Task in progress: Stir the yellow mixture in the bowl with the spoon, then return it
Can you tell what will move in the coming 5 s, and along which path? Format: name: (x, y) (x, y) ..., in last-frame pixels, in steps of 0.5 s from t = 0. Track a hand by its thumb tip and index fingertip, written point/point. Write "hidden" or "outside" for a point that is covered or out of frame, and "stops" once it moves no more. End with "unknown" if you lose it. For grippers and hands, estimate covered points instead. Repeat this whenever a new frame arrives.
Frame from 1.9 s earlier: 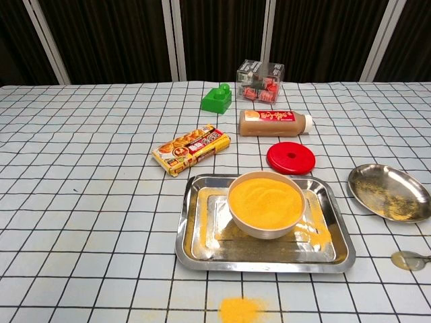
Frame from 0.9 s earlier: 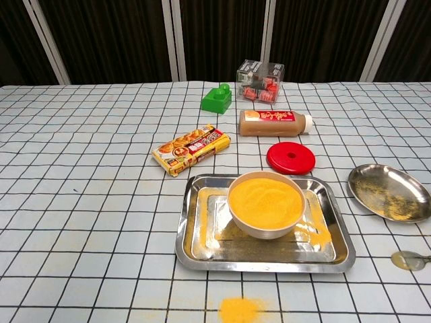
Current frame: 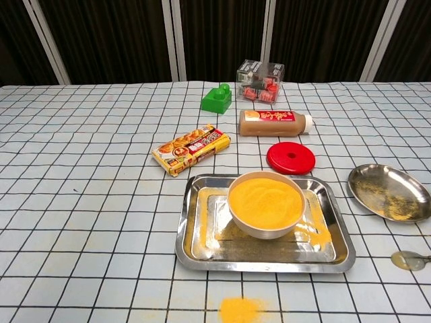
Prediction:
metal spoon: (419, 260) (419, 260) (419, 260) (419, 260) (419, 260) (420, 261) (421, 255) (416, 224) (396, 185) (340, 194) (318, 195)
five-fingered robot hand: outside outside outside outside outside outside outside outside (430, 184)/(428, 176) (378, 198)/(374, 189) (354, 199)/(351, 191)

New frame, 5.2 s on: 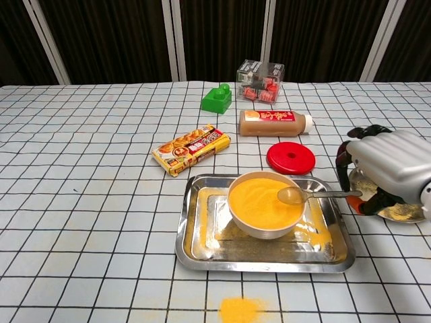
metal spoon: (314, 194) (302, 189) (298, 194) (296, 196) (296, 196) (298, 197) (299, 200) stops
five-fingered robot hand: (349, 199)/(346, 190) (339, 192)/(337, 183) (334, 194)/(327, 181) (332, 195)/(316, 173) (337, 205)/(317, 178) (345, 209)/(327, 186) (349, 210)/(333, 191) (335, 203)/(319, 184) (320, 209)/(307, 193) (319, 208)/(309, 194) (320, 207)/(313, 198)

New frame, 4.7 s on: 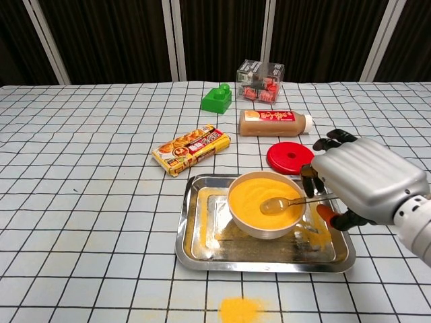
metal spoon: (299, 201) (300, 202) (300, 201) (298, 200) (294, 194) (289, 183) (286, 172) (283, 175) (274, 176) (266, 177) (266, 180)
five-fingered robot hand: (319, 208)/(310, 196) (320, 206)/(316, 199) (321, 200)/(317, 196) (320, 195)/(316, 193) (321, 187)/(315, 188) (320, 179)/(313, 178) (318, 167)/(312, 166) (311, 164)/(305, 160) (298, 164)/(292, 160) (286, 164)/(280, 161) (284, 170)/(278, 167)

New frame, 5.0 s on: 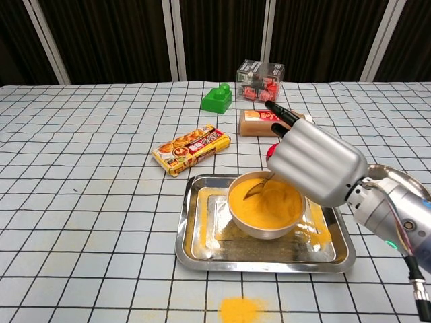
metal spoon: (266, 180) (273, 181) (275, 178) (273, 175) (279, 183) (277, 181) (280, 178) (288, 186) (292, 196) (282, 184) (289, 178)
five-fingered robot hand: (284, 170)/(278, 167) (293, 169)/(287, 166) (296, 164)/(290, 162) (294, 162)/(288, 160) (299, 172)/(293, 169) (299, 167)/(292, 164) (303, 162)/(297, 159) (310, 171)/(304, 167) (311, 184)/(305, 180) (302, 172)/(296, 168) (310, 165)/(304, 161)

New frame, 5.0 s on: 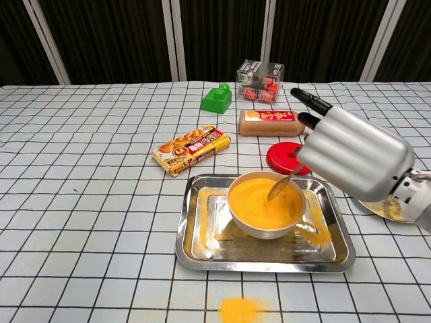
metal spoon: (289, 178) (296, 190) (301, 197) (296, 183) (294, 173) (289, 173) (286, 185) (285, 185) (288, 175) (297, 171) (309, 146)
five-fingered robot hand: (310, 165)/(304, 161) (316, 177)/(310, 174) (320, 184)/(314, 181) (317, 170)/(311, 167) (317, 158)/(311, 155) (311, 159)/(305, 156) (307, 172)/(300, 169) (308, 171)/(302, 167) (315, 158)/(308, 155) (323, 155)/(317, 152) (338, 130)/(332, 126)

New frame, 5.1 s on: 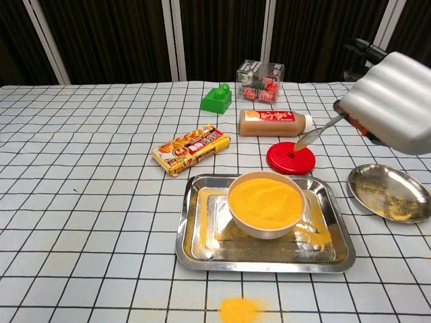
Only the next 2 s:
metal spoon: (319, 132) (391, 161) (394, 186) (394, 191) (393, 189)
five-fingered robot hand: (349, 116)/(342, 112) (426, 149)/(418, 143) (422, 176)/(416, 171) (429, 186)/(408, 160) (430, 167)/(422, 127)

